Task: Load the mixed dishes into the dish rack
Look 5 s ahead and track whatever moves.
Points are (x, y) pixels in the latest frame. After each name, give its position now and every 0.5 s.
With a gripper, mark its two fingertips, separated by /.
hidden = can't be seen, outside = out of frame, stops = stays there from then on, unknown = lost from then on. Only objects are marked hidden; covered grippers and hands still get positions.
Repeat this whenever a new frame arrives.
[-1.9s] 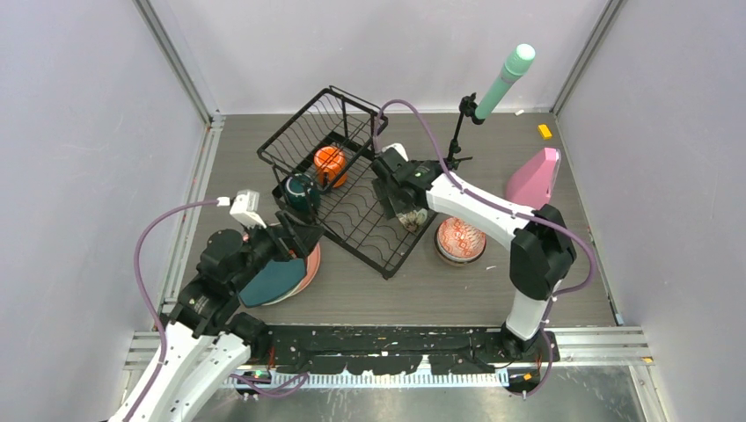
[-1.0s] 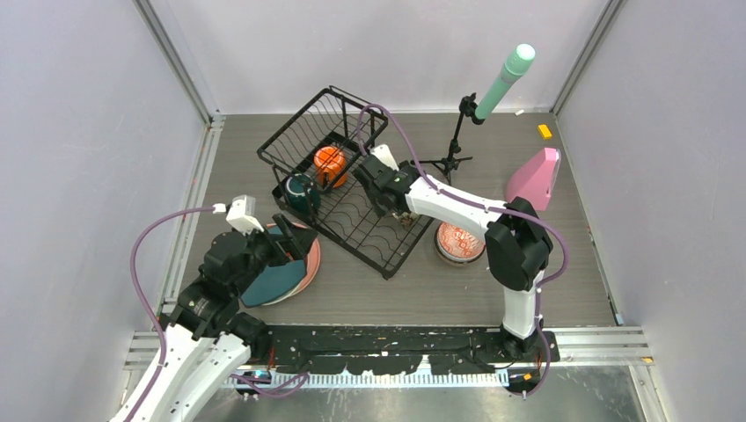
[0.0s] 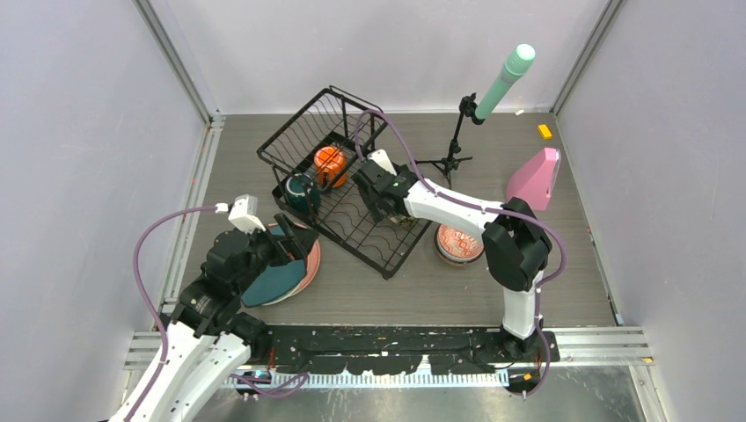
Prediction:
pale green bowl: (397, 209) (396, 214) (395, 220) (395, 226) (393, 224) (380, 210) (369, 192) (369, 180) stops
robot's left gripper: (288, 237)/(316, 230) (288, 237)/(316, 230) (289, 237)/(316, 231) (289, 237)/(317, 231) (289, 238)/(317, 231) (290, 238)/(318, 231) (289, 239)/(317, 232) (288, 241)/(316, 234) (296, 243)/(323, 237) (306, 239)/(332, 236) (316, 240)/(340, 237)
robot's right gripper: (384, 213)/(412, 199) (380, 212)/(409, 200) (360, 215)/(390, 206) (368, 213)/(396, 208) (392, 219)/(414, 221) (382, 217)/(403, 221) (370, 193)/(388, 197) (367, 183)/(385, 188) (366, 189)/(386, 194) (378, 182)/(399, 187) (458, 200)/(475, 207)

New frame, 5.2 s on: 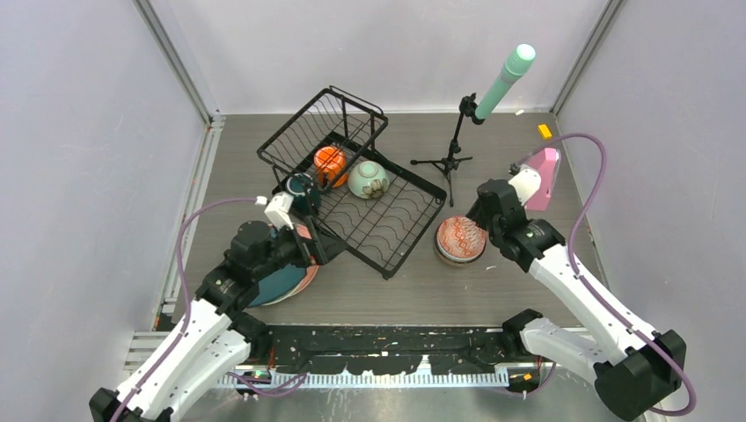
robot's left gripper: (324, 245)/(347, 243) (346, 248)/(375, 257) (355, 242)/(387, 255) (356, 229)/(388, 246) (365, 234)/(395, 253) (375, 234)/(405, 253) (403, 233)/(429, 257) (447, 242)/(463, 274) (458, 246)/(469, 273) (465, 248)/(472, 263) (464, 250)/(471, 264)
robot's right gripper: (475, 206)/(491, 214) (482, 226)/(493, 232) (481, 237)/(489, 241) (484, 239)/(487, 241) (484, 240)/(487, 241) (486, 238)/(488, 239) (484, 239)/(486, 240) stops

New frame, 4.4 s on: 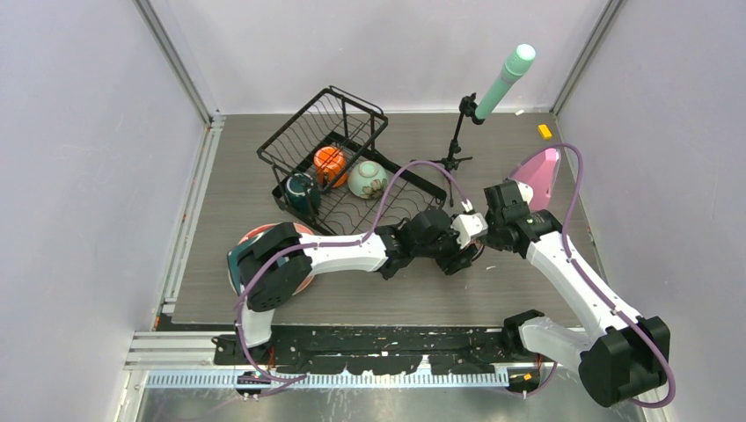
red and blue patterned bowl: (460, 238) (460, 238) (460, 238) (460, 238) (460, 238) (460, 238) (460, 235) (463, 233) (467, 227) (464, 214) (453, 214)
robot's left gripper: (464, 247)/(472, 264) (464, 250)/(471, 263) (466, 255)/(467, 258) (468, 256)/(469, 257) (468, 256)/(469, 257) (468, 256)/(469, 257) (466, 249)/(473, 263) (460, 234)/(473, 262) (438, 215)/(462, 245) (411, 198)/(440, 214) (418, 206)/(441, 212)
robot's right gripper: (482, 240)/(483, 241) (480, 240)/(481, 240) (479, 239)/(480, 239) (477, 236)/(481, 238) (475, 236)/(480, 239) (477, 240)/(479, 241) (480, 240)/(482, 241) (484, 238)/(486, 239) (489, 230)/(491, 231) (484, 221)/(486, 222) (470, 219)/(472, 219)

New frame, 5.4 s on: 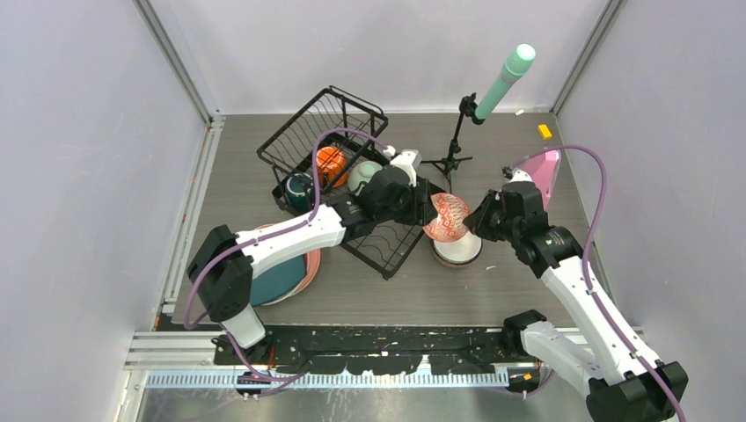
red and blue patterned bowl: (446, 218) (447, 219) (444, 220) (438, 221) (427, 221) (415, 216) (403, 209) (398, 205) (395, 205) (391, 203) (387, 201)
robot's left gripper: (421, 210)/(436, 212) (421, 214)/(431, 215) (425, 217)/(427, 217) (419, 219)/(420, 219) (412, 221)/(413, 221) (403, 208)/(404, 209) (392, 202)/(393, 202) (390, 200)/(390, 200) (389, 200)/(390, 200) (381, 199)/(382, 199) (377, 197)/(378, 197)
robot's right gripper: (466, 221)/(467, 221) (467, 221)/(468, 222) (468, 222)/(469, 222) (457, 223)/(461, 224) (433, 214)/(453, 222) (419, 202)/(435, 212) (415, 194)/(427, 205) (409, 190)/(418, 203) (407, 190)/(415, 203) (406, 191)/(413, 207) (403, 191)/(410, 208)

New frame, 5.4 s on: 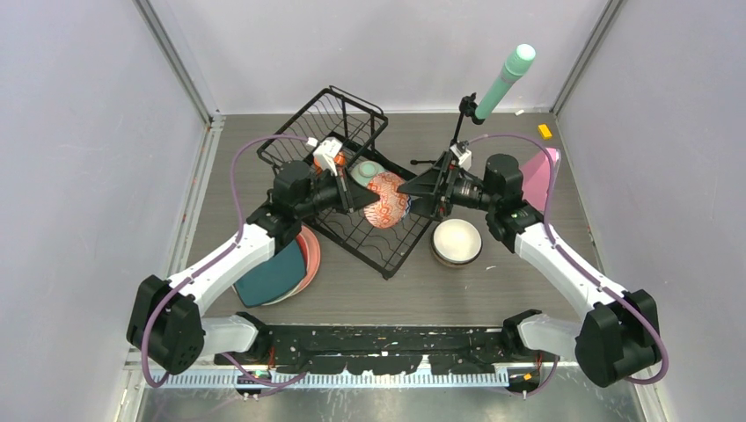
red and blue patterned bowl: (386, 200) (385, 201) (385, 202) (386, 206) (390, 212) (396, 219) (401, 224) (400, 225) (401, 221) stops
robot's left gripper: (377, 195)/(378, 195) (377, 196)/(378, 196) (377, 196)/(378, 196) (377, 197)/(378, 198) (372, 194)/(380, 195) (367, 193)/(378, 194) (358, 188)/(371, 193) (336, 200)/(356, 208) (316, 203)/(341, 210) (308, 206)/(335, 212) (307, 207)/(334, 213)
robot's right gripper: (398, 190)/(404, 207) (397, 191)/(402, 206) (394, 196)/(400, 209) (395, 198)/(401, 208) (396, 207)/(405, 216) (400, 213)/(414, 221) (392, 219)/(414, 222) (382, 228)/(407, 221) (388, 226)/(412, 214) stops

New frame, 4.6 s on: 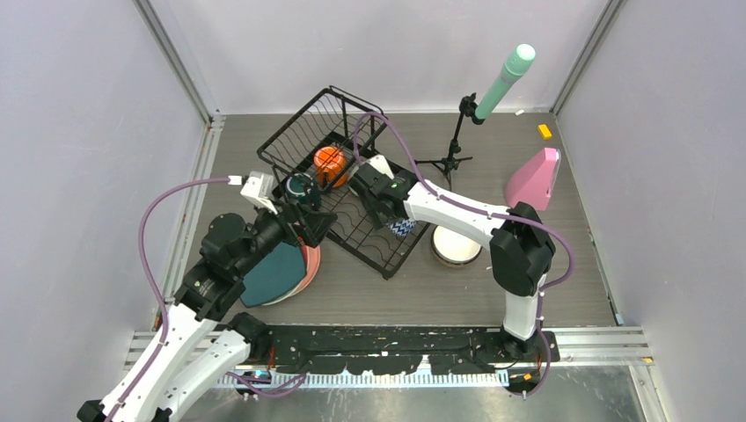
red and blue patterned bowl: (400, 216) (399, 216) (397, 217) (395, 218) (393, 220) (390, 227) (388, 233) (385, 232) (372, 226) (362, 220) (360, 218)
robot's right gripper: (385, 221)/(408, 209) (383, 223)/(408, 210) (379, 225)/(405, 211) (378, 226)/(404, 211) (370, 228)/(398, 214) (355, 232)/(382, 220) (365, 233)/(389, 225) (385, 231)/(406, 230) (366, 232)/(384, 231) (366, 237)/(380, 237) (370, 226)/(383, 227)

